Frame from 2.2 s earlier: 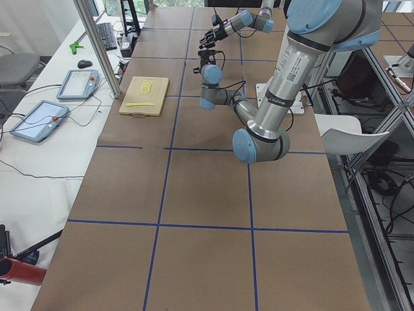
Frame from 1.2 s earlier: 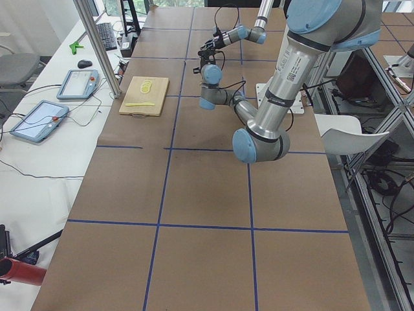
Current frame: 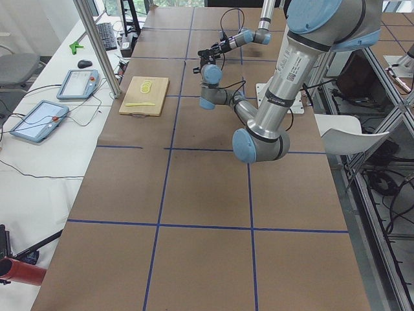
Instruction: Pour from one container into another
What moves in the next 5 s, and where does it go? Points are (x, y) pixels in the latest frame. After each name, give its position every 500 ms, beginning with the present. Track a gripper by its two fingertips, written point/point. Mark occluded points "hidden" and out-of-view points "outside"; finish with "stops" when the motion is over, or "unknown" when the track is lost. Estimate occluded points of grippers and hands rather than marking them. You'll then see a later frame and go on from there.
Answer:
robot's left gripper: (202, 69)/(205, 68) (202, 69)/(205, 68) (202, 69)/(205, 68) (202, 69)/(205, 68) (202, 69)/(205, 68) (202, 69)/(205, 68) (202, 69)/(205, 68) (202, 68)/(205, 68) (201, 68)/(205, 68) (201, 66)/(205, 66) (196, 59)/(200, 58)
robot's right gripper: (205, 58)/(205, 53) (206, 58)/(205, 54) (206, 58)/(205, 54) (206, 59)/(206, 53) (207, 58)/(206, 50) (205, 51)/(204, 43) (197, 41)/(196, 34) (193, 23)/(191, 16) (202, 6)/outside (214, 4)/outside (216, 5)/outside

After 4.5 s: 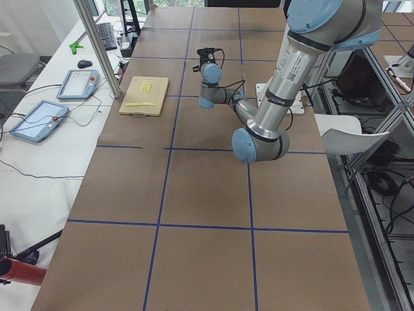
steel jigger: hidden hidden (188, 64) (181, 65) (179, 76) (177, 89) (181, 104) (187, 119) (194, 134) (199, 138) (203, 142)
robot's left gripper: (201, 65)/(205, 65) (196, 59)/(200, 58) (189, 63)/(193, 62) (181, 71)/(185, 69) (165, 79)/(167, 75) (171, 92)/(173, 89) (176, 111)/(177, 107) (181, 126)/(182, 123) (190, 137)/(191, 133) (195, 144)/(196, 141) (201, 146)/(201, 143)

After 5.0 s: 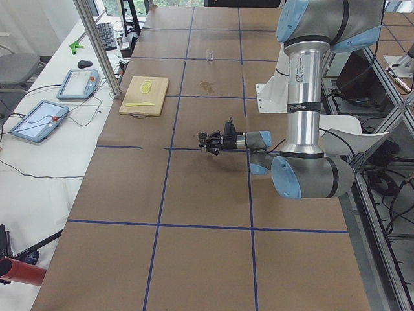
robot's left gripper: (200, 146)/(201, 143) (204, 147)/(204, 143) (204, 148)/(205, 145) (204, 148)/(205, 145) (204, 148)/(205, 145) (204, 149)/(205, 145) (205, 150)/(206, 144) (205, 151)/(208, 140) (204, 144)/(207, 130) (203, 137)/(206, 122) (203, 130)/(208, 115)

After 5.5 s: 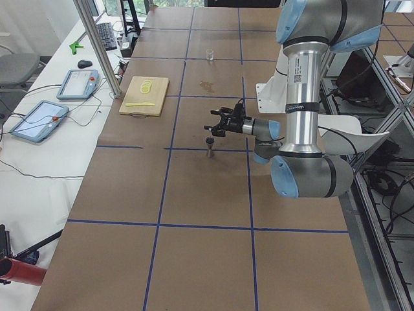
robot's left gripper: (205, 115)/(212, 102) (205, 85)/(214, 75) (185, 73)/(195, 67) (152, 86)/(165, 81) (118, 118)/(134, 112) (104, 188)/(120, 173) (159, 239)/(168, 216) (168, 230)/(178, 207) (169, 231)/(179, 208) (175, 234)/(183, 210) (178, 227)/(186, 204)

